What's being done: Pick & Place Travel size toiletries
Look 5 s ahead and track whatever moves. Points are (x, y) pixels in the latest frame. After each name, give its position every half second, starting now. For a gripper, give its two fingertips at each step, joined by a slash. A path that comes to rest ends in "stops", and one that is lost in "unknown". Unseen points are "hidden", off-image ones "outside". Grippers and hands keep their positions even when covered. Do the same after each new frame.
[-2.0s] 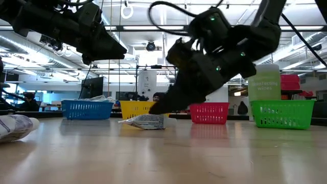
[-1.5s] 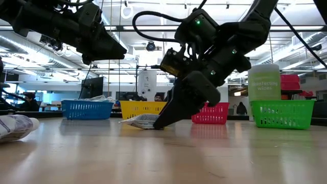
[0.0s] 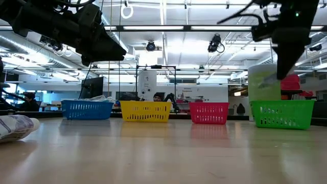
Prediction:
white tube with black print: (278, 77) (286, 100) hidden hidden hidden hidden hidden hidden hidden hidden hidden
wrapped red toothbrush: hidden hidden hidden hidden hidden hidden hidden hidden (235, 43) (190, 57) (181, 54)
robot's left gripper: (124, 58)/(126, 53) (124, 58)/(126, 53) (124, 58)/(126, 54) (124, 58)/(126, 54) (124, 58)/(126, 54) (124, 58)/(126, 54) (124, 58)/(126, 54) (124, 58)/(126, 54) (123, 57)/(126, 53) (151, 41)/(152, 35) (186, 58)/(192, 50)
robot's right gripper: (280, 78)/(280, 77) (277, 96)/(278, 94) (258, 88)/(260, 88) (308, 60)/(314, 71) outside outside outside outside (216, 49)/(216, 51) (185, 46)/(185, 47) (181, 48)/(181, 49)

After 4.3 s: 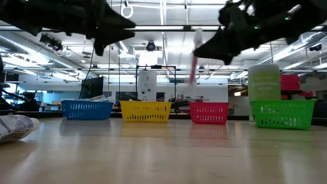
wrapped red toothbrush: (195, 58) (181, 54) (181, 54) (181, 54) (149, 52) (120, 62) (93, 93) (96, 95) (99, 97) stops
robot's left gripper: (134, 36)/(135, 29) (175, 52)/(179, 44) (187, 61)/(192, 57) (188, 63)/(188, 63) (172, 65)/(172, 65) (112, 71)/(113, 71) (97, 92)/(97, 93) (92, 99)/(95, 100) (103, 82)/(107, 82) (124, 63)/(126, 62) (136, 52)/(137, 52)
robot's right gripper: (195, 54)/(195, 55) (181, 47)/(181, 48) (181, 47)/(181, 48) (182, 49)/(182, 52) (185, 55)/(184, 60) stops

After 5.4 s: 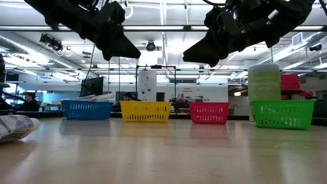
silver nail clipper: hidden hidden hidden hidden hidden hidden hidden hidden (260, 59) (234, 67) (214, 87)
robot's left gripper: (140, 55)/(140, 54) (145, 52)/(145, 51) (143, 48)/(143, 46) (143, 43)/(143, 41) (143, 45)/(143, 40) (144, 47)/(144, 43) stops
robot's right gripper: (185, 55)/(184, 59) (183, 55)/(184, 59) (187, 52)/(185, 57) (201, 58)/(195, 61) (256, 13)/(238, 24) outside outside outside outside (222, 56)/(222, 55) (212, 91)/(214, 91)

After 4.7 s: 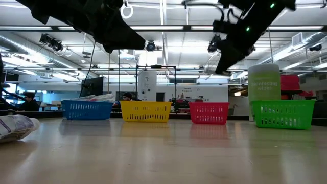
silver nail clipper: (217, 72) (212, 97) hidden hidden hidden hidden hidden hidden hidden hidden hidden
white and purple tube: (10, 128) (10, 128) (10, 128) (10, 128) (10, 128) (10, 128) (9, 128) (16, 128) (78, 112) (142, 95) (167, 87)
robot's left gripper: (144, 47)/(144, 43) (144, 47)/(144, 43) (144, 46)/(144, 41) (149, 12)/(147, 1) (134, 34)/(137, 21) (50, 72)/(65, 58) outside/(18, 125) outside/(1, 138) (90, 110)/(93, 108) (153, 95)/(155, 95) (183, 80)/(184, 80)
robot's right gripper: (217, 71)/(218, 70) (209, 95)/(211, 95) (201, 91)/(205, 92) (188, 68)/(190, 71) (186, 62)/(188, 64) (185, 52)/(188, 53) (185, 51)/(187, 52) (185, 54)/(188, 56) (185, 58)/(188, 59) (194, 77)/(193, 80) (195, 73)/(194, 82)

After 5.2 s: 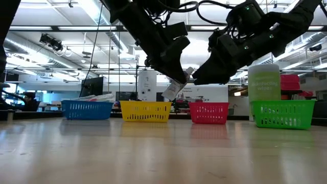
white and purple tube: (177, 84) (181, 83) (182, 82) (180, 82) (183, 86) (202, 77) (242, 77) (273, 93) hidden hidden hidden
green plastic basket: (283, 114) (283, 114) (283, 114) (283, 114) (283, 114) (283, 114) (283, 114) (274, 114) stops
robot's left gripper: (183, 81)/(184, 81) (184, 80)/(186, 80) (188, 76)/(189, 76) (186, 76)/(187, 76) (185, 75)/(189, 75) (184, 76)/(190, 75) (184, 76)/(190, 76) (183, 77)/(188, 76) (183, 77)/(188, 78) (146, 51)/(150, 52) (100, 15)/(102, 13)
robot's right gripper: (193, 77)/(195, 83) (187, 65)/(189, 72) (187, 66)/(188, 70) (188, 67)/(188, 69) (189, 69)/(189, 72) (199, 63)/(199, 65) (245, 63)/(244, 66) (274, 85)/(275, 87) (265, 80)/(266, 84) (246, 33)/(243, 38) (264, 0)/(257, 6)

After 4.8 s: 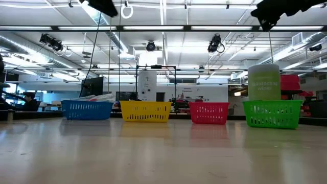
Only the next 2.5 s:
robot's left gripper: (117, 18)/(120, 17) (87, 21)/(87, 18) (77, 12)/(74, 8) (85, 22)/(82, 18) (88, 33)/(85, 30) (88, 40)/(85, 36)
robot's right gripper: (256, 8)/(251, 15) (268, 6)/(262, 10) outside (283, 6)/(276, 10) (279, 22)/(271, 25) (277, 30)/(270, 33)

